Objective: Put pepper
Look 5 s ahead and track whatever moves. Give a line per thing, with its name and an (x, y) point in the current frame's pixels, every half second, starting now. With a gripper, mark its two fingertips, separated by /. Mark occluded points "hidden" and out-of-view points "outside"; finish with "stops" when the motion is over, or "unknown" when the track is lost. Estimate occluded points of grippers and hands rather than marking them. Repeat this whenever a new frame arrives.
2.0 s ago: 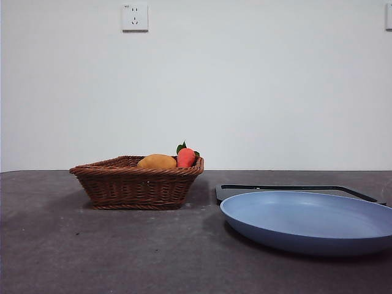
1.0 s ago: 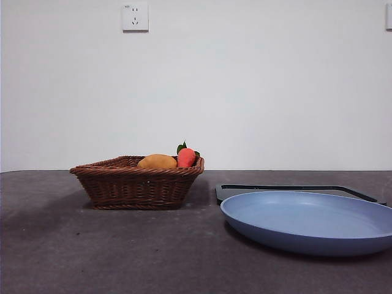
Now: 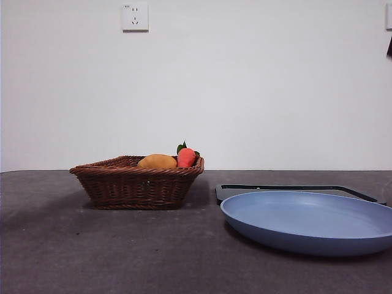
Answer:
blue plate: (311, 223) (311, 223) (311, 223) (308, 223) (310, 186) (330, 99) (349, 58) (350, 51) (350, 50) (349, 57) (328, 109)
green pepper: hidden hidden hidden hidden hidden hidden hidden hidden hidden (142, 154) (188, 52)
left gripper: outside outside outside outside outside (106, 91)/(140, 80) (120, 133)/(153, 127) (124, 177)/(156, 175) (131, 185)/(150, 183) (134, 152)/(152, 157) (173, 52)/(199, 52)
right gripper: outside (357, 162)/(390, 168) (358, 199)/(389, 202) (361, 215)/(381, 217) (363, 216)/(368, 220) outside outside outside outside outside outside

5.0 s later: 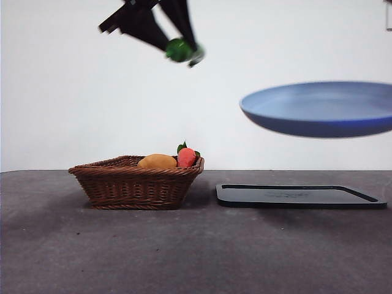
blue plate: (329, 109) (301, 117) (303, 118) (304, 121) (302, 130) (296, 153) (296, 185) stops
green pepper: (184, 51) (276, 71) (282, 101) (285, 108) (288, 120) (293, 147) (295, 182) stops
left gripper: (170, 51)/(195, 51) (258, 73)/(290, 76) (264, 100)/(293, 101) (262, 100)/(295, 93) outside outside outside outside outside outside outside
right gripper: outside (365, 116)/(371, 123) (374, 116)/(380, 123) (381, 118)/(386, 125) (373, 128)/(379, 137) (351, 150)/(353, 157) (347, 185)/(352, 189) (344, 169)/(365, 178) outside outside outside

